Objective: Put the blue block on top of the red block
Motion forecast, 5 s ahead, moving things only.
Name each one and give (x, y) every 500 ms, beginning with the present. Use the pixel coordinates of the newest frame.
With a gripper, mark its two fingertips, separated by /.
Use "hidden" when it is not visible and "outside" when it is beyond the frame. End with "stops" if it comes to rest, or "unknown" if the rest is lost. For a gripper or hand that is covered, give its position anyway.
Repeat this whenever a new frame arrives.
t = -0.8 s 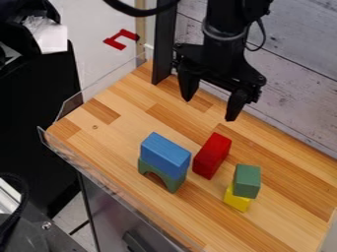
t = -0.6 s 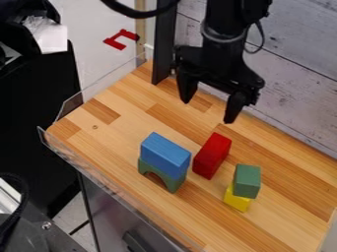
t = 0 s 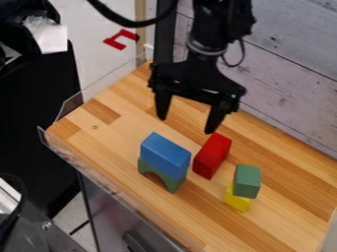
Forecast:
blue rectangular block: (165, 156) (165, 156) (165, 156) (165, 156) (165, 156) (164, 157) (172, 148) (194, 126) (208, 117) (211, 129) (213, 130)
black robot gripper: (162, 120)/(208, 134) (149, 132)/(194, 137) (154, 144)/(194, 138) (154, 152)/(190, 140) (154, 159)/(185, 145) (156, 165)/(181, 151) (164, 159)/(188, 149) (181, 132)/(209, 134) (193, 120)/(222, 130) (198, 130)/(223, 142) (200, 131)/(224, 144)

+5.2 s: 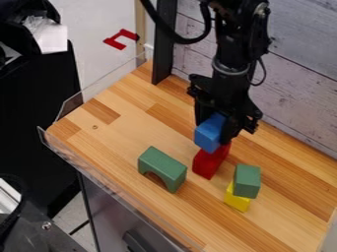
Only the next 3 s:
blue rectangular block: (214, 130) (211, 135) (207, 144) (210, 145) (212, 148) (214, 150) (215, 152)
black robot gripper: (201, 131)/(224, 144) (198, 135)/(222, 148) (193, 144)/(218, 157) (195, 145)/(221, 158) (194, 146)/(225, 160) (193, 147)/(229, 162) (192, 147)/(232, 164)

